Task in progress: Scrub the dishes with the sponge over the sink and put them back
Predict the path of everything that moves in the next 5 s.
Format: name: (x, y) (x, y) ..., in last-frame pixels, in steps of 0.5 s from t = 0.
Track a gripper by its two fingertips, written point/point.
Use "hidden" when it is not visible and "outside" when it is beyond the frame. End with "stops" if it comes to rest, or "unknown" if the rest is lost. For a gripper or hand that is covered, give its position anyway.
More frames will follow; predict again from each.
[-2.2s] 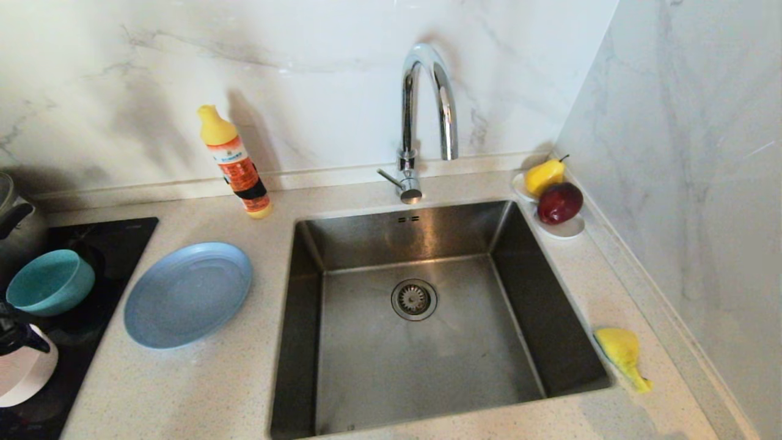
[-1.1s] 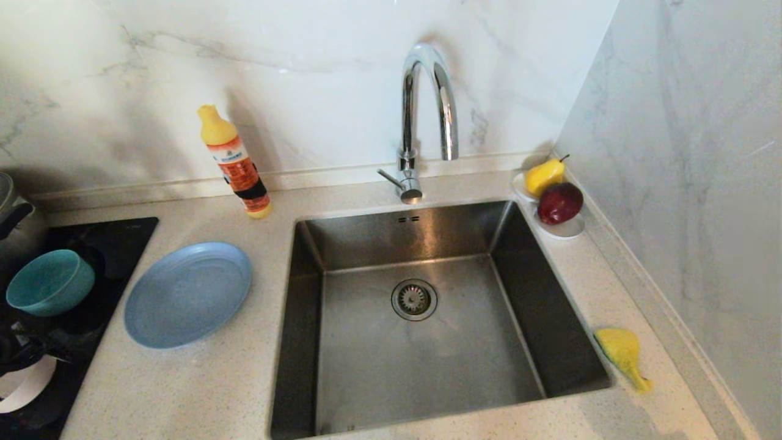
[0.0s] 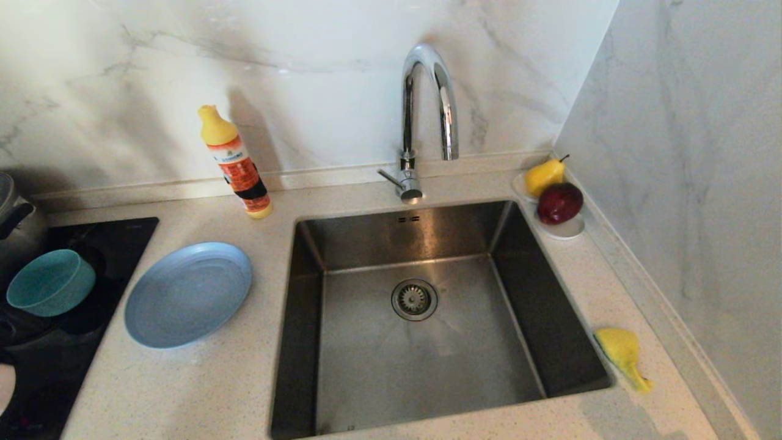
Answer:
pink bowl: (0, 386) (5, 360) (88, 332) (151, 299) (171, 286) stops
robot's left gripper: (5, 365)/(6, 364) (20, 331)/(22, 330) (130, 302)/(131, 302) (192, 276)/(193, 276) (214, 276)/(215, 276) (199, 282)/(224, 273) (153, 246)/(184, 229) (80, 226)/(81, 225) (56, 255)/(96, 235) (57, 275)/(110, 248) (72, 288)/(120, 262)

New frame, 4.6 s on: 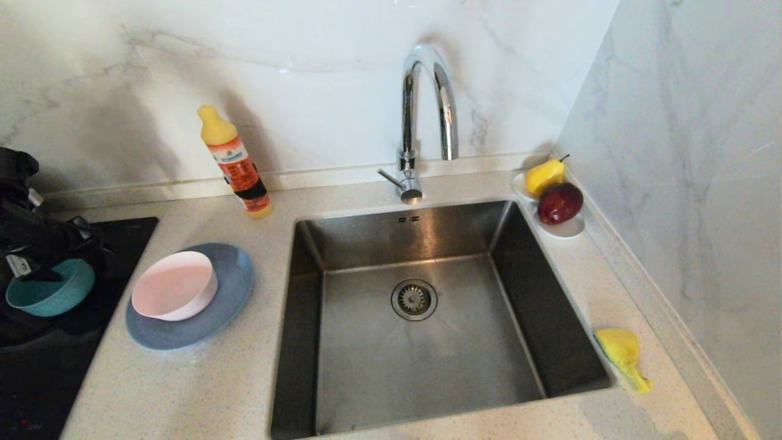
teal bowl: (50, 282) (50, 282) (53, 283) (62, 269) (107, 270) (144, 287) (150, 292) (164, 283) stops
robot's left gripper: (59, 278)/(114, 250) (76, 286)/(116, 265) (93, 271)/(94, 270) (89, 252)/(90, 251) (161, 242)/(163, 241) (187, 266)/(188, 265) (189, 272)/(191, 271) (173, 260)/(209, 243) (159, 201)/(187, 188) (91, 172)/(92, 171) outside

